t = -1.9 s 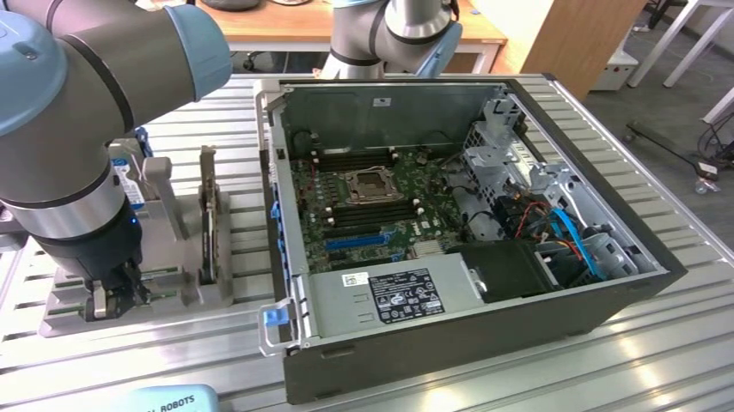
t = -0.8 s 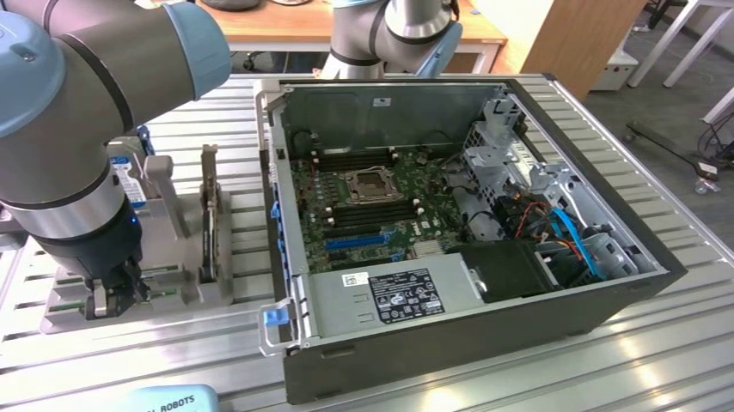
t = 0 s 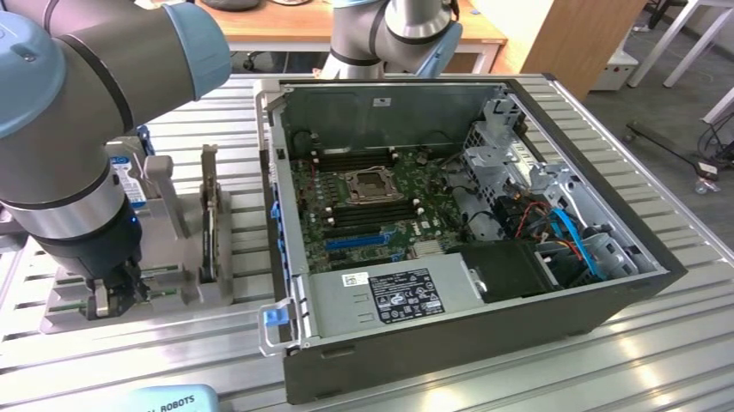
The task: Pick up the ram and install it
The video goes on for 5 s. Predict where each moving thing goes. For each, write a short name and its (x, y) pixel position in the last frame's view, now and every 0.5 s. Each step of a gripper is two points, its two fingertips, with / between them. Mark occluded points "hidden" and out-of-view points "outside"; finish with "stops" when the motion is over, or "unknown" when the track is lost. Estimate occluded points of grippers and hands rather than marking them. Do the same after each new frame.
green RAM stick: (112, 300) (112, 300) (112, 299) (111, 298) (107, 295) (103, 288) (97, 281) (89, 271) (81, 259) (73, 246) (65, 233)
gripper: (135, 297)/(135, 298) (135, 297)/(135, 298) (135, 296)/(134, 297) (133, 293)/(133, 294) (130, 288)/(130, 290) (126, 281)/(126, 283) (121, 273)/(120, 274) (114, 262)/(114, 263) (107, 250)/(107, 251) (99, 237)/(99, 238) (91, 222)/(90, 224)

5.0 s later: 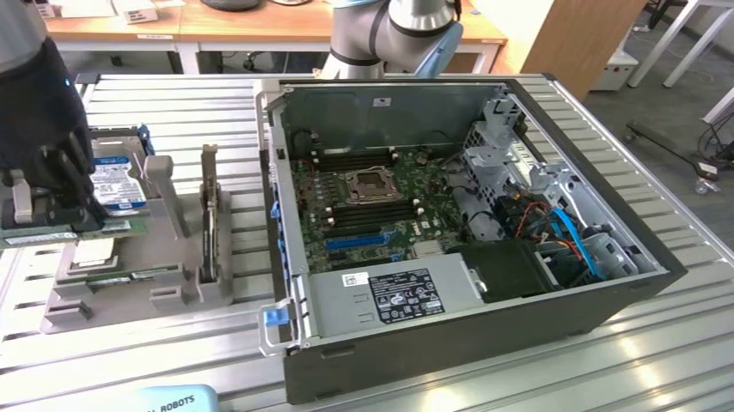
green RAM stick: (65, 233) (58, 220) (50, 206) (42, 192) (34, 179) (33, 178) (38, 177) (47, 175) (66, 174) (85, 173) (104, 172)
gripper: (91, 222)/(90, 224) (82, 208)/(81, 209) (73, 194)/(73, 196) (65, 180)/(64, 182) (58, 168)/(57, 170) (57, 166)/(56, 168) (58, 166)/(57, 168) (73, 165)/(72, 167) (92, 164)/(92, 166) (113, 163)/(113, 164) (136, 161)/(136, 163)

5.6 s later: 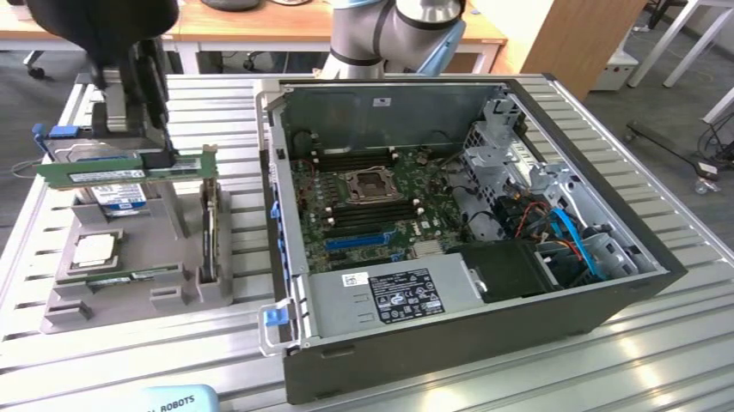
green RAM stick: (126, 171) (149, 169) (171, 167) (193, 165) (214, 163) (230, 162) (246, 161) (263, 159) (281, 157) (298, 156) (318, 154)
gripper: (164, 159)/(164, 161) (186, 158)/(185, 160) (206, 157)/(206, 158) (227, 155)/(227, 157) (246, 154)/(246, 155) (263, 152)/(264, 154) (277, 151)/(277, 152) (292, 149)/(292, 151) (309, 148)/(309, 149) (327, 147)/(327, 148) (344, 145)/(344, 146)

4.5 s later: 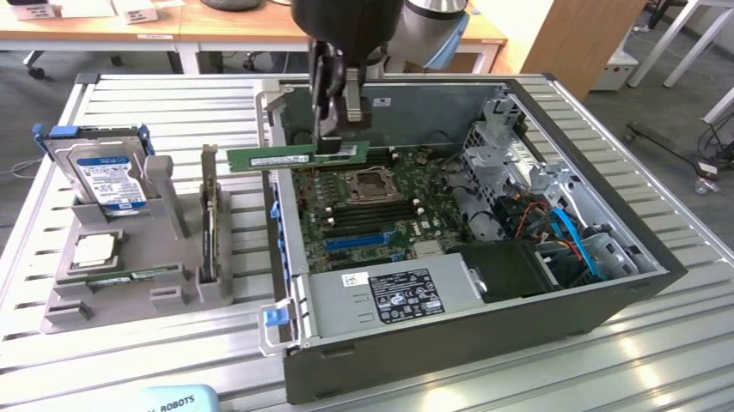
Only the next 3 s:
green RAM stick: (298, 156) (318, 154) (331, 153) (349, 151) (363, 151) (376, 149) (392, 148)
gripper: (327, 147)/(327, 148) (344, 145)/(344, 146) (361, 144)/(361, 145) (376, 143)/(376, 144) (389, 142)/(390, 143) (402, 141)/(403, 142) (415, 139)/(416, 141)

